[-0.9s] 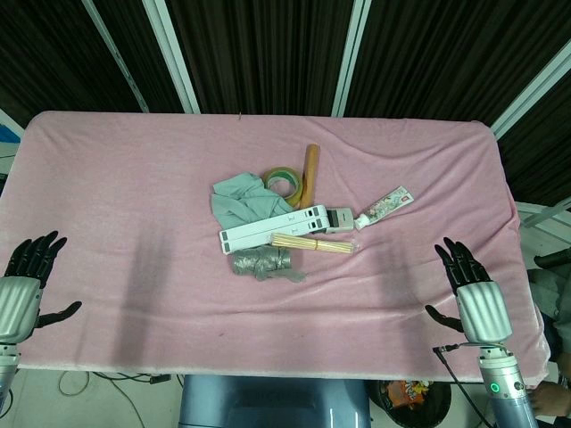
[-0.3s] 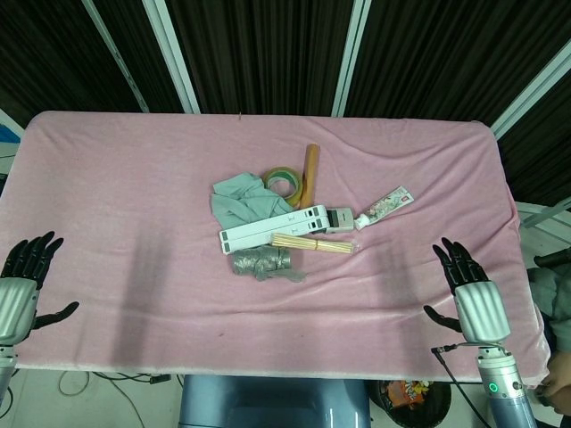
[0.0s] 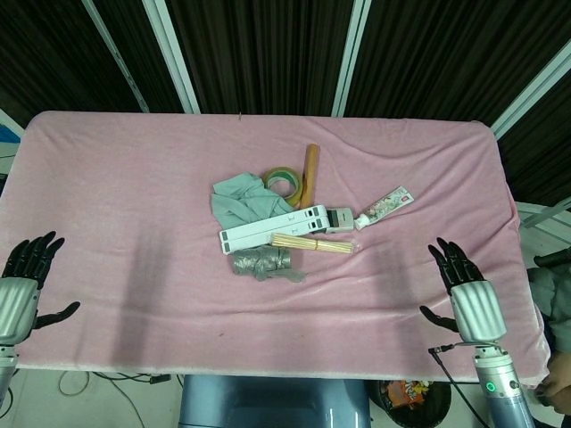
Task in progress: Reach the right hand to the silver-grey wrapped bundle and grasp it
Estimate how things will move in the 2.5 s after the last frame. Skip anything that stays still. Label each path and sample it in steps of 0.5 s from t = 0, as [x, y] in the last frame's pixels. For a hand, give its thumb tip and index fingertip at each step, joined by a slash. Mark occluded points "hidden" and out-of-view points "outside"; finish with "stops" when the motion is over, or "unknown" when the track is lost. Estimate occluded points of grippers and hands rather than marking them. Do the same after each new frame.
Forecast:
right robot hand: [420, 307]/[428, 245] [348, 294]/[345, 233] [280, 291]/[266, 236] [260, 285]/[248, 239] [258, 282]/[250, 251] [266, 275]/[259, 241]

